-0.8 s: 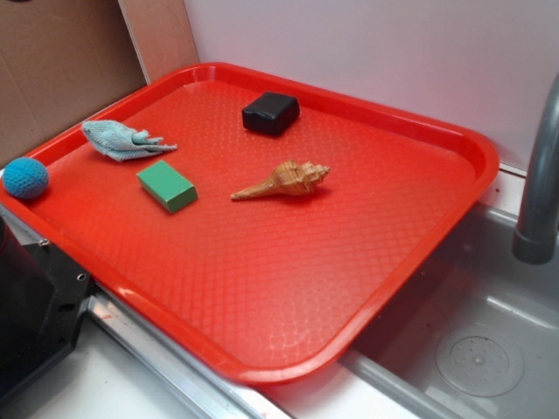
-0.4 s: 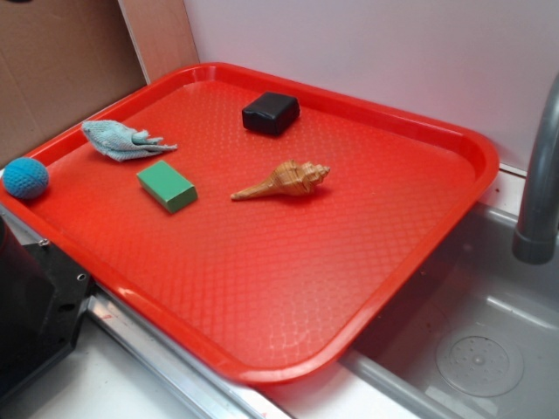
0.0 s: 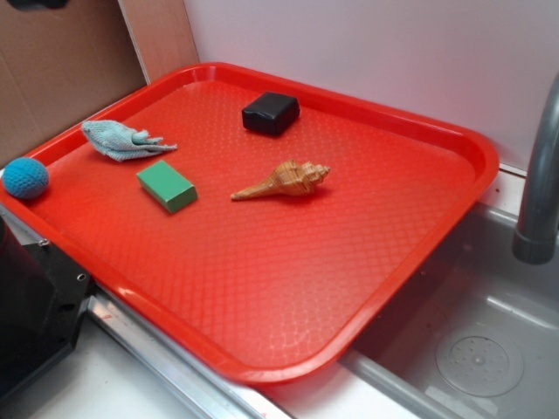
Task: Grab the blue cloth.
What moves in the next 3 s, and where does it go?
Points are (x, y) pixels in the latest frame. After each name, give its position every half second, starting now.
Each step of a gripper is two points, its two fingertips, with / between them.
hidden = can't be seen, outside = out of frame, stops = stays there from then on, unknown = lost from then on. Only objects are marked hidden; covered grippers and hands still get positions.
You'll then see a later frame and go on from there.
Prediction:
light blue cloth: (122, 141) (122, 141) (122, 141) (122, 141) (122, 141) (124, 138) (127, 122)
robot's right gripper: outside/(50, 5) (20, 61)/(97, 37) (76, 98)/(138, 67) (78, 128)/(131, 101) (92, 156)/(141, 128) (108, 160)/(144, 138) (117, 142)/(138, 134)

